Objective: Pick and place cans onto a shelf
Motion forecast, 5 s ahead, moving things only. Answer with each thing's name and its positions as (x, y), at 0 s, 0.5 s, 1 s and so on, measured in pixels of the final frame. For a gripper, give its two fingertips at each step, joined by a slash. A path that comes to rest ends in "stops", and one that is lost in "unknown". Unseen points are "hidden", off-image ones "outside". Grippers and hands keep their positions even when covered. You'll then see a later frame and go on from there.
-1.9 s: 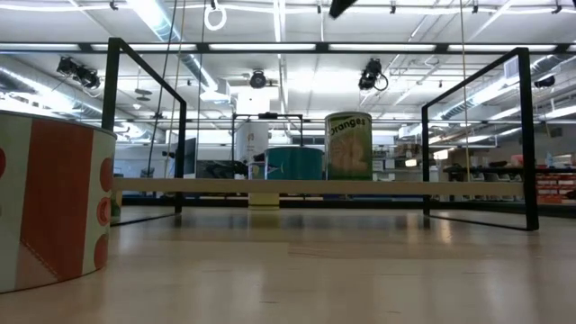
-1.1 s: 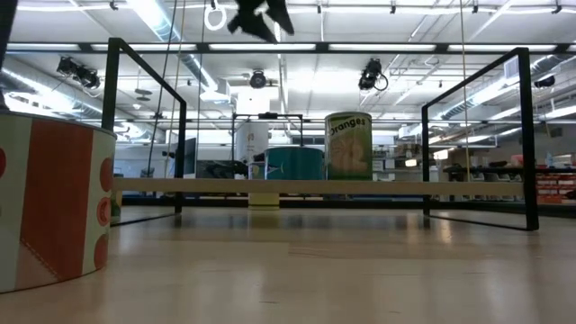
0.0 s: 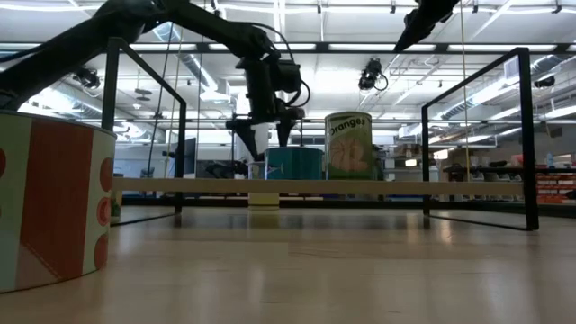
yellow and blue carrots can: (264, 185) (264, 185) (266, 185) (265, 185) (267, 185) (278, 170) (292, 144) (307, 118) (352, 43) (367, 10) (347, 28)
robot's left gripper: (256, 158)/(284, 154) (258, 167)/(287, 164) (253, 168)/(282, 168) (255, 168)/(285, 167) (254, 169)/(284, 168) (265, 182)/(298, 179) (267, 185)/(296, 184) (288, 143)/(315, 135) (340, 26)/outside outside (356, 21)/outside
robot's right gripper: (403, 39)/(395, 51) (400, 37)/(394, 50) (401, 38)/(395, 51) (410, 42)/(402, 56) (410, 47)/(404, 58) (409, 44)/(404, 55) (412, 44)/(406, 55) (416, 40)/(408, 52) (444, 7)/(429, 28) outside outside

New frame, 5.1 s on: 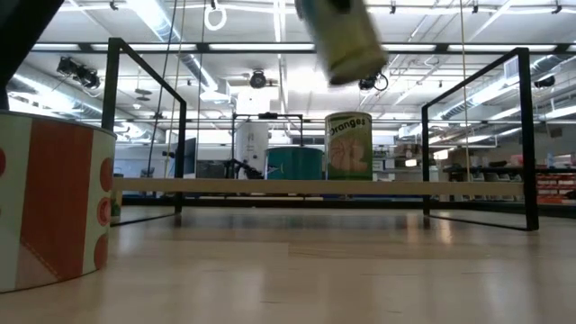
yellow and blue carrots can: (343, 31) (356, 91) (354, 119) (353, 132) (357, 117) (357, 101) (351, 112) (356, 134) (361, 133) stops
robot's left gripper: (342, 45)/(345, 18) (359, 98)/(366, 84) (356, 121)/(362, 110) (359, 119)/(369, 109) (362, 103)/(375, 92) (362, 90)/(377, 77) (345, 73)/(360, 56) (356, 71)/(372, 53) (356, 61)/(376, 48) (376, 18)/(391, 8) (370, 17)/(370, 16)

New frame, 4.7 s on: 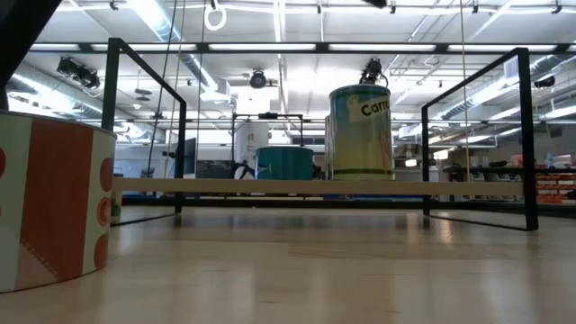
yellow and blue carrots can: (361, 133) (367, 133) (373, 133) (379, 133) (379, 133) (363, 134) stops
robot's left gripper: (385, 2)/outside (366, 30)/(367, 30) (359, 100)/(359, 100) (374, 84)/(375, 84) (367, 91)/(368, 90) (346, 98)/(347, 98) (361, 74)/(361, 73) (372, 90)/(372, 90) (410, 26)/(410, 25) outside outside

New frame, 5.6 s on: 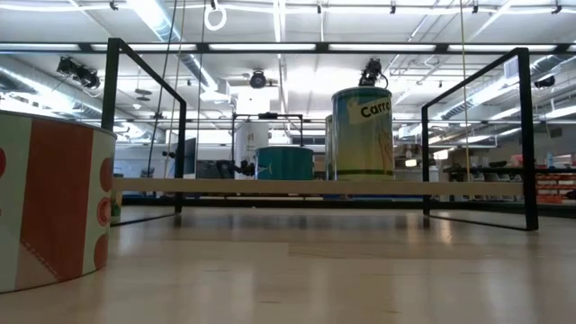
pink mixed fruit can: hidden hidden hidden hidden hidden hidden hidden hidden hidden (425, 43) (422, 112)
robot's right gripper: outside outside outside outside outside outside outside outside outside (436, 33)/(426, 49) (436, 111)/(423, 115)

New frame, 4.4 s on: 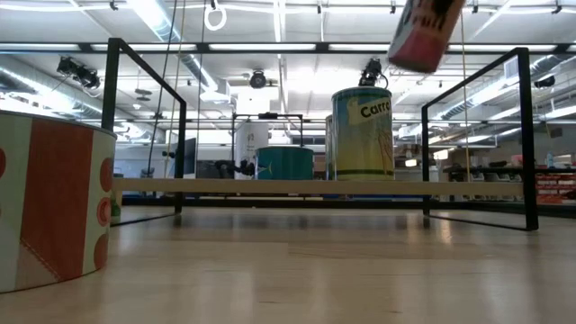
pink mixed fruit can: (426, 29) (422, 98) (419, 143) (417, 151) stops
robot's right gripper: (442, 12)/(431, 33) (437, 95)/(424, 100) (425, 137)/(414, 141) (426, 135)/(412, 142) (408, 118)/(396, 125) (390, 24)/(383, 47) outside outside outside outside outside

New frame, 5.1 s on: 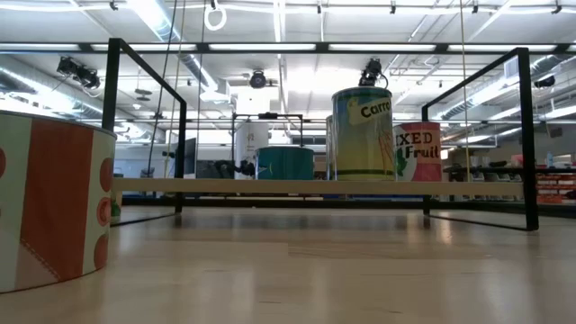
red and white tomatoes can: (27, 201) (27, 201) (40, 201) (53, 201) (65, 202) stops
green and red spaghetti can: hidden hidden hidden hidden (45, 171) (45, 171) (45, 168) (43, 162) (53, 156) (51, 146) (163, 92)
robot's left gripper: outside outside outside outside (45, 18)/(43, 17) outside outside (113, 6)/(113, 5) (114, 1)/(113, 1) outside outside
robot's right gripper: outside outside outside outside outside outside outside outside/(55, 7) outside/(27, 11) outside/(49, 97) outside/(9, 71)

